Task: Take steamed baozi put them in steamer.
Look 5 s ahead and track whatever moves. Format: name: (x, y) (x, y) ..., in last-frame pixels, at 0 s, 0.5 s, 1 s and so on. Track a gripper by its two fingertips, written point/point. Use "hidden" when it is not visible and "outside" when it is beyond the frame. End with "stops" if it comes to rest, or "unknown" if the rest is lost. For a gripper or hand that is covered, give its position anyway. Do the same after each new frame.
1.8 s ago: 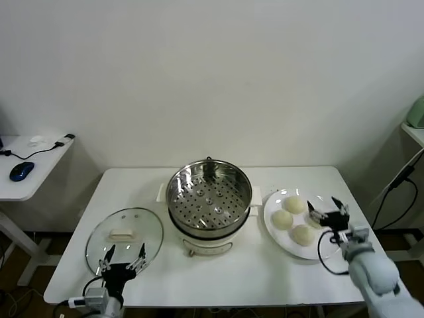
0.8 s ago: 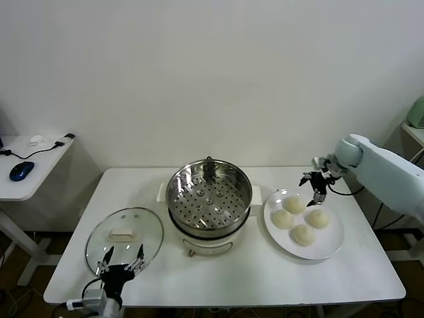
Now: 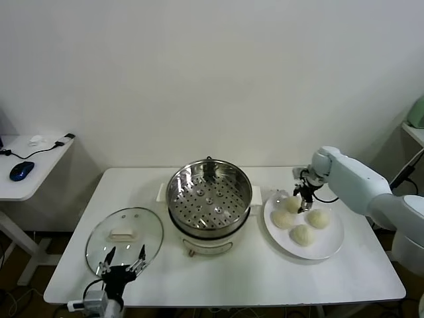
white steamed baozi: (293, 204) (289, 179) (236, 171) (214, 178) (210, 181) stops
white steamed baozi: (283, 219) (283, 219) (283, 219) (283, 219) (283, 219) (283, 219) (283, 219) (283, 219) (283, 219) (282, 215) (271, 197)
robot's right gripper: (296, 196)/(300, 212) (277, 157)/(283, 173) (218, 166)/(237, 177) (202, 178)/(221, 181) (200, 178)/(220, 182) (213, 160)/(237, 168) (273, 182)/(294, 199) (286, 202)/(295, 224) (285, 206)/(290, 227) (283, 211)/(286, 226) (276, 170)/(280, 185)

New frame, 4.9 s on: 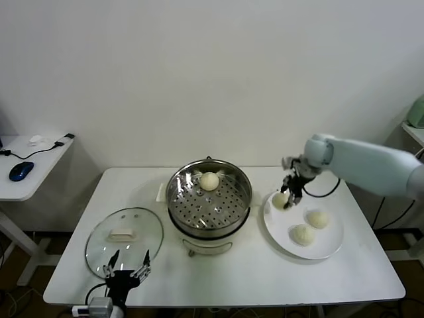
white steamed baozi: (282, 201) (229, 182) (200, 185) (189, 198) stops
white steamed baozi: (303, 235) (303, 235) (303, 235) (303, 235) (303, 235) (303, 234) (302, 234) (302, 233) (295, 205) (244, 172) (215, 208)
robot's right gripper: (282, 183)/(285, 198) (221, 161)/(223, 177) (196, 185)/(197, 202) (191, 186)/(192, 208) (248, 166)/(255, 189) (304, 201)/(313, 224) (306, 220)/(313, 243) (303, 225)/(308, 244) (290, 186)/(297, 204) (225, 170)/(244, 184) (204, 207)/(226, 212)

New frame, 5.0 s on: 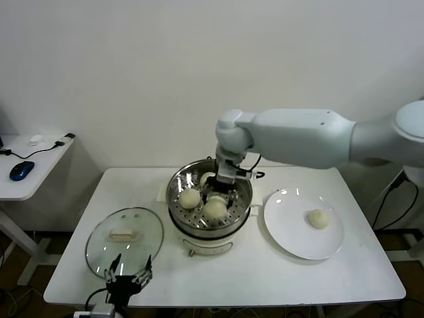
white steamed baozi: (215, 208) (208, 218) stops
white steamed baozi: (318, 219) (318, 219) (318, 219) (318, 219) (318, 219) (318, 219) (313, 209) (280, 174) (237, 179) (233, 197) (232, 197)
robot's left gripper: (121, 254)/(150, 255) (120, 254)/(150, 255) (122, 252)/(151, 253) (122, 251)/(151, 251) (122, 254)/(151, 254) (121, 256)/(150, 256) (122, 255)/(151, 255) (123, 249)/(153, 250) (122, 246)/(151, 247) stops
robot's right gripper: (204, 207)/(226, 212) (197, 214)/(222, 218) (236, 165)/(260, 177) (311, 175)/(325, 196) (323, 202)/(331, 224) (317, 208)/(322, 228) (317, 206)/(321, 221) (272, 155)/(276, 172) (236, 175)/(240, 192) (234, 190)/(237, 206) (229, 185)/(233, 208)

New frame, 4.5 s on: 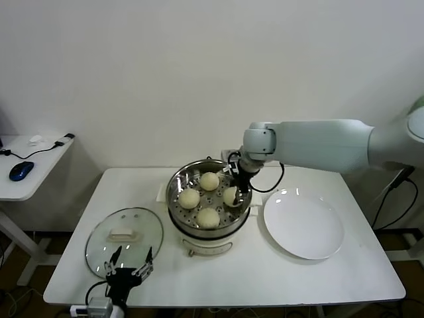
glass lid with white handle: (125, 243) (125, 243) (125, 243) (125, 243) (125, 243) (125, 243) (125, 243) (125, 243) (125, 243) (120, 242) (107, 214)
robot's left gripper: (121, 247)/(151, 247) (121, 245)/(150, 245) (119, 241)/(149, 240) (115, 232)/(145, 232) (106, 225)/(137, 229) (101, 225)/(123, 236) (111, 229)/(121, 242) (115, 222)/(120, 235) (118, 224)/(121, 230) (115, 224)/(116, 225) (95, 196)/(96, 197)
robot's right gripper: (234, 190)/(237, 206) (229, 185)/(233, 208) (224, 141)/(220, 163) (276, 126)/(258, 142) (311, 182)/(288, 190) (318, 229)/(294, 232) (322, 241)/(297, 241) (325, 243)/(300, 243) (324, 243)/(299, 242) (324, 240)/(298, 240) (327, 237)/(301, 236)

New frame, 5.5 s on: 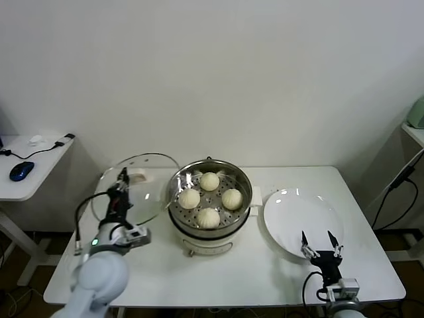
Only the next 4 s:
glass lid with white handle: (135, 190) (183, 188) (211, 190) (210, 193) stops
robot's left gripper: (122, 168)/(123, 170) (176, 163)/(176, 164) (205, 167)/(206, 169) (204, 172)/(204, 174) (201, 174)/(201, 176) (198, 170)/(200, 183) (167, 172)/(184, 190) (120, 187)/(149, 196) (107, 212)/(135, 214)

